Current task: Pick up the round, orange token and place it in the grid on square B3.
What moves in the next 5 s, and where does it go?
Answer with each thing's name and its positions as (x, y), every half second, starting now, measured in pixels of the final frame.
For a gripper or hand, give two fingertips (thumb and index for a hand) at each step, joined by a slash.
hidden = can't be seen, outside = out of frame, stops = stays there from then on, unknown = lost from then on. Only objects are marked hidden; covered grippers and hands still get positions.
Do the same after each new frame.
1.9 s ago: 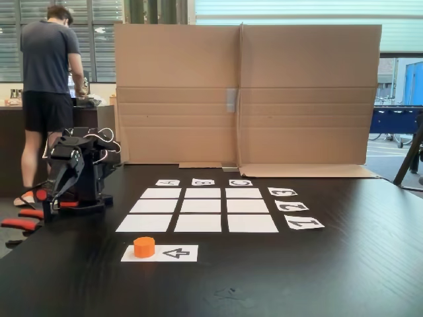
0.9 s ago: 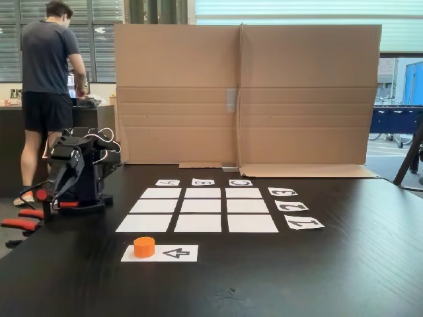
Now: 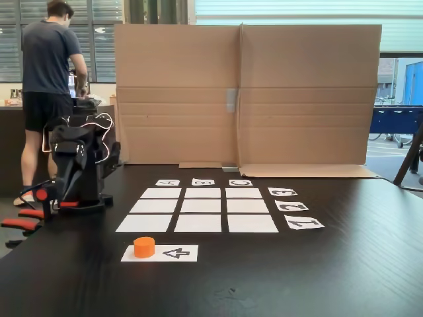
round orange token: (144, 247) (144, 247) (144, 247) (144, 247) (144, 247) (144, 247) (144, 247) (144, 247) (144, 247) (149, 248) (164, 225)
black robot gripper: (58, 210)/(59, 205) (75, 192)/(76, 187) (82, 196)/(82, 192) (94, 202)/(124, 179) (104, 212)/(155, 183) (117, 228)/(175, 199) (124, 241)/(187, 212) (130, 245)/(196, 214) (134, 248)/(197, 221) (138, 253)/(166, 248) (153, 230)/(174, 227)
person's hand: (83, 92)/(85, 95) (79, 90)/(81, 94) (79, 89)/(81, 93) (78, 90)/(80, 94) (78, 92)/(80, 94) (80, 93)/(82, 95) (82, 93)/(84, 95) (78, 72)/(80, 71) (77, 63)/(79, 61) (78, 59)/(80, 57) (81, 56)/(83, 53)

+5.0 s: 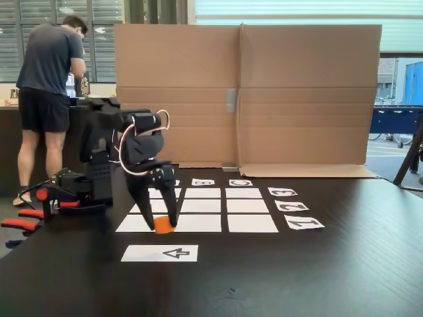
round orange token: (164, 225) (205, 161) (217, 130) (210, 149) (203, 168) (197, 183) (198, 186) (199, 189) stops
black robot gripper: (153, 230)/(174, 227) (196, 168)/(216, 158) (213, 137)/(225, 126) (205, 154)/(218, 147) (197, 172)/(211, 168) (190, 185)/(207, 182) (189, 182)/(216, 171) (188, 178)/(224, 159) (182, 175)/(208, 127) (93, 189)/(94, 185) (41, 201)/(40, 196)
person's hand: (81, 56)/(83, 53) (87, 54)/(88, 49) (93, 94)/(97, 96) (87, 94)/(89, 97) (81, 94)/(81, 97) (77, 94)/(74, 97) (77, 95)/(74, 97) (77, 95)/(74, 97) (77, 95)/(73, 98) (77, 95)/(75, 98) (77, 66)/(79, 63)

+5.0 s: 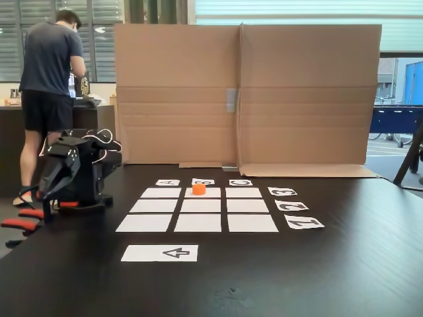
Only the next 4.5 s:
person's hand: (77, 66)/(79, 63) (79, 61)/(81, 58) (81, 56)/(83, 52) (87, 54)/(88, 50) (103, 65)/(106, 62) (116, 103)/(119, 106) (96, 97)/(99, 100) (80, 92)/(80, 95) (74, 92)/(71, 95) (74, 93)/(71, 96)

